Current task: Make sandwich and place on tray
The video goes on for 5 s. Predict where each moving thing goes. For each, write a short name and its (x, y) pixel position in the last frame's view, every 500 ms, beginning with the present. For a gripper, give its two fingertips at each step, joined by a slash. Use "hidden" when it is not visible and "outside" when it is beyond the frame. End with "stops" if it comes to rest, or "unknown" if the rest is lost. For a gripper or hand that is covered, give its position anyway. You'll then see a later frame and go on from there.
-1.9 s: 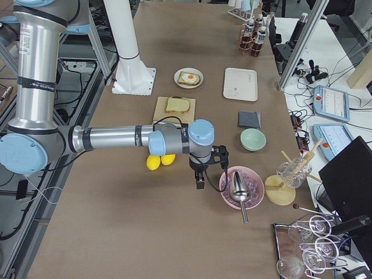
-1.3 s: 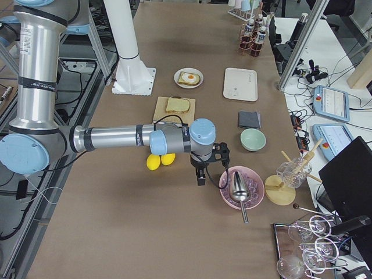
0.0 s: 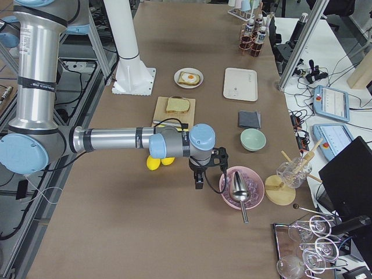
robot's right gripper: (196, 166)/(197, 185) (193, 169)/(193, 189) (193, 167)/(193, 187) (191, 163)/(192, 183) (187, 159)/(187, 179) (185, 150)/(187, 168) (188, 132)/(188, 148) (187, 109)/(187, 123) (183, 102)/(182, 115) (179, 104)/(178, 115) (177, 106)/(177, 113)

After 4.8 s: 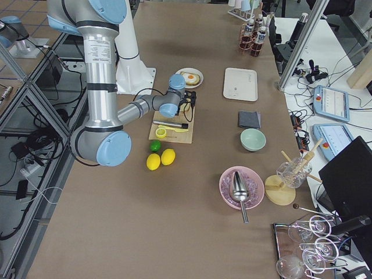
plain bread slice: (178, 105) (178, 105) (180, 101) (184, 92) (187, 83) (190, 76) stops
robot's right gripper: (178, 105)/(177, 114) (177, 108)/(176, 110) (179, 104)/(179, 105) (187, 88)/(187, 89) (191, 80)/(191, 80) (188, 77)/(188, 77) (186, 78)/(186, 78) (186, 78)/(186, 79) stops

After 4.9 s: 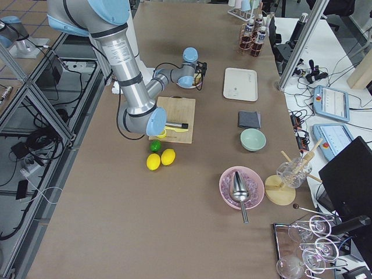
robot's left gripper: outside outside outside outside/(200, 1) (203, 12)/(201, 15) (199, 32)/(198, 35) (192, 48)/(191, 53) (188, 54)/(187, 59) (189, 56)/(187, 62) (190, 62)/(189, 68) (191, 66)/(190, 70)
robot's right gripper: (189, 77)/(189, 78) (188, 78)/(188, 78) (189, 75)/(188, 80) (191, 71)/(189, 83) (198, 80)/(194, 92) (203, 93)/(199, 107) (201, 112)/(199, 127) (196, 130)/(195, 146) (187, 146)/(187, 163) (181, 154)/(180, 172) (181, 155)/(180, 173)

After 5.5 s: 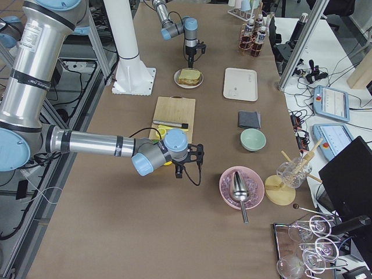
plain bread slice: (189, 75) (190, 75) (195, 74) (205, 73) (221, 75) (236, 78) (243, 78) stops
round white plate: (188, 78) (189, 78) (194, 77) (204, 76) (219, 78) (235, 80) (242, 81) stops
bread slice with fried egg: (189, 78) (189, 79) (195, 77) (204, 76) (220, 78) (236, 81) (243, 82) stops
robot's left gripper: (192, 69)/(191, 72) (191, 71)/(191, 71) (194, 67)/(194, 67) (204, 66)/(204, 66) (225, 70)/(225, 70) (238, 71)/(238, 71) (240, 71)/(240, 71) (241, 71)/(241, 72) (239, 63)/(241, 67) (227, 38)/(228, 43) (222, 19)/(220, 24)
robot's right gripper: (181, 155)/(180, 173) (181, 155)/(181, 173) (181, 154)/(180, 172) (178, 154)/(177, 172) (175, 153)/(174, 171) (175, 152)/(174, 170) (175, 152)/(174, 170) (175, 152)/(174, 170) (177, 150)/(176, 168) (180, 153)/(179, 171) (188, 160)/(188, 178)

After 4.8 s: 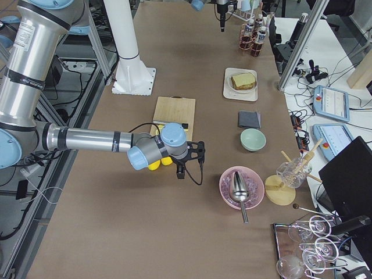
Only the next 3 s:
robot's left gripper: (223, 26)/(223, 31) (220, 8)/(216, 14) outside outside stops
robot's right gripper: (183, 156)/(183, 175) (196, 165)/(198, 184) (196, 175)/(198, 195) (193, 177)/(196, 197) stops

